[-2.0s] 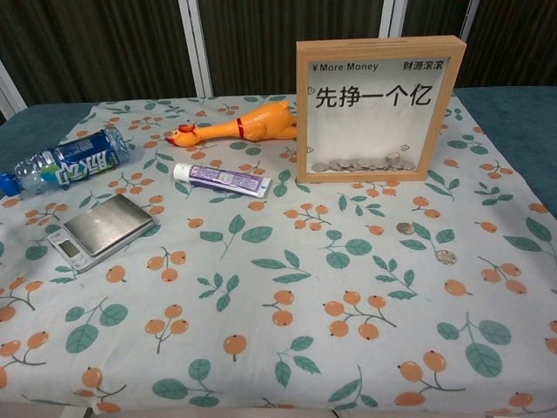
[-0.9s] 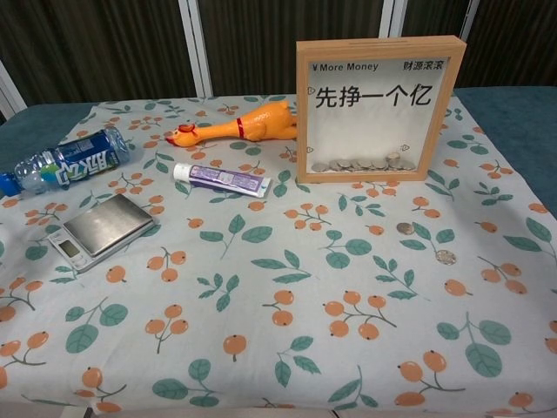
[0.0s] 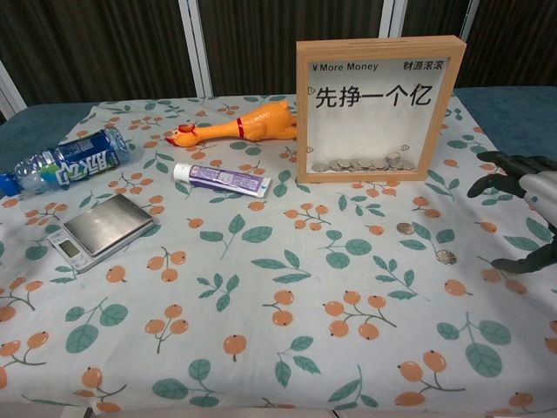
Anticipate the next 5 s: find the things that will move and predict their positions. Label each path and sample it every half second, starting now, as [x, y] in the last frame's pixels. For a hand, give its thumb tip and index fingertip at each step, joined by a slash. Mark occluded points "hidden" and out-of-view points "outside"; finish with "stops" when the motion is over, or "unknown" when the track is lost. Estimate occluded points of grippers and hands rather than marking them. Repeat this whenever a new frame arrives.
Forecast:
silver coin: [446, 257] [446, 257] [446, 257] [446, 257] [446, 256] [447, 261] [449, 261] [448, 258] [448, 252] [447, 237] [451, 88]
right robot hand: [493, 263]/[470, 194] [466, 268]/[452, 219] [453, 267]/[442, 229] [452, 269]/[443, 242] [452, 266]/[440, 252] [449, 266]/[445, 259] [447, 268]/[437, 247] [446, 262]/[443, 247] [448, 252]/[447, 245] [451, 232]/[449, 228] [456, 72]/[453, 66]

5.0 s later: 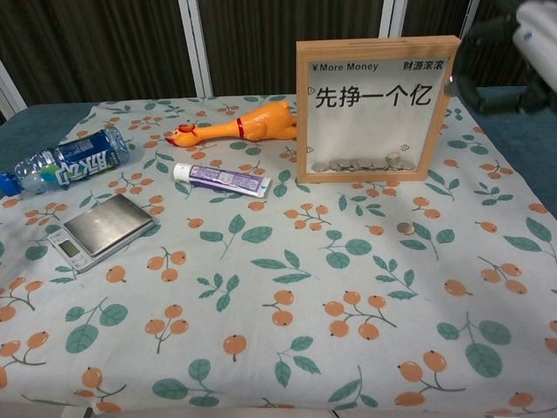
silver coin: [451, 88] hidden [403, 32] hidden [390, 163] stops
right robot hand: [458, 81]/[455, 74] [433, 7]/[431, 5] [414, 23]/[413, 16] [405, 33]/[399, 14] [430, 14]/[422, 4] [482, 99]/[468, 25] [483, 234]/[454, 129] [441, 242]/[419, 159] [423, 241]/[414, 203] [417, 238]/[409, 216] [415, 236]/[405, 222]

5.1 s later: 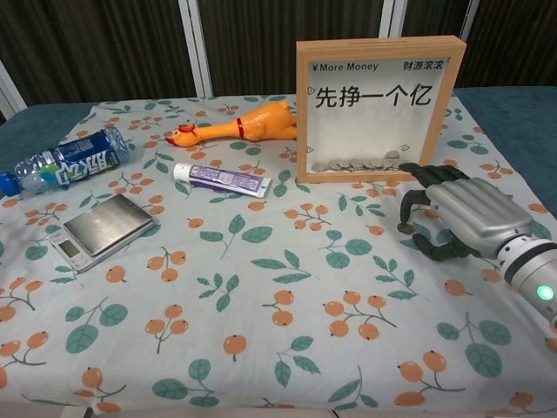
silver coin: [405, 228] [405, 227] [407, 226] [415, 230] [415, 230] [413, 228] [413, 223] [413, 147] [436, 3] [406, 12] [397, 28]
right robot hand: [414, 236]/[404, 223] [414, 233]/[403, 225] [413, 230]/[406, 225] [415, 233]/[410, 220] [413, 233]/[411, 221] [412, 232]/[413, 226] [413, 224]/[413, 219] [418, 149]/[418, 143] [441, 3]/[439, 0] [410, 10]/[408, 7] [397, 28]/[395, 20]

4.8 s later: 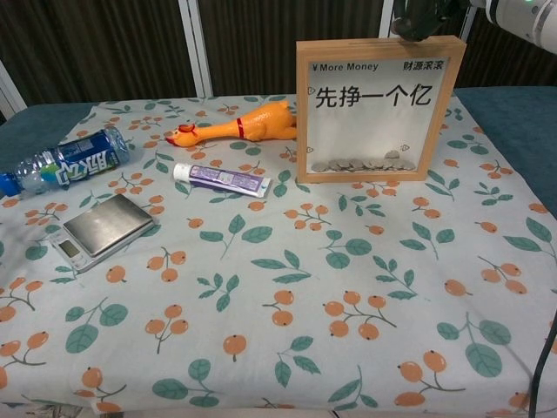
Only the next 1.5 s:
silver coin: [397, 28] hidden hidden [383, 163]
right robot hand: [399, 25]/[399, 17] [394, 32]/[390, 25] [406, 33]/[396, 18] [426, 28]/[413, 0]

